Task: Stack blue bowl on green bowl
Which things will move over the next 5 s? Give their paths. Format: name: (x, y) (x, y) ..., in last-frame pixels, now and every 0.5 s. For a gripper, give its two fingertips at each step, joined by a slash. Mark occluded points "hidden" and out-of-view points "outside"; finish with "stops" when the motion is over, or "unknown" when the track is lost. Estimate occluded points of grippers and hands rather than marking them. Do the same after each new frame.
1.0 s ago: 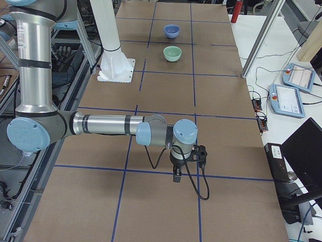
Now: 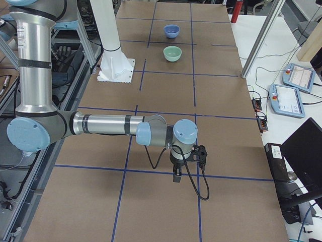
blue bowl: (172, 31) (172, 31) (172, 31) (172, 31) (173, 32) (177, 31) (179, 31) (174, 41) (172, 47) (172, 50) (173, 51)
left gripper: outside (175, 13)/(175, 11) (174, 23)/(174, 21) (173, 27)/(173, 25) (173, 27)/(173, 26) (175, 25)/(175, 24) (176, 25)/(176, 24) (171, 35)/(170, 34) (169, 41)/(168, 40) (169, 44)/(169, 43) (170, 45)/(169, 44)

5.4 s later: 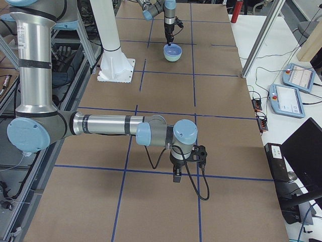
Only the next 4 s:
left gripper: (170, 46)/(169, 44) (175, 37)/(173, 35) (177, 23)/(175, 21) (177, 6)/(176, 4) outside outside outside outside outside

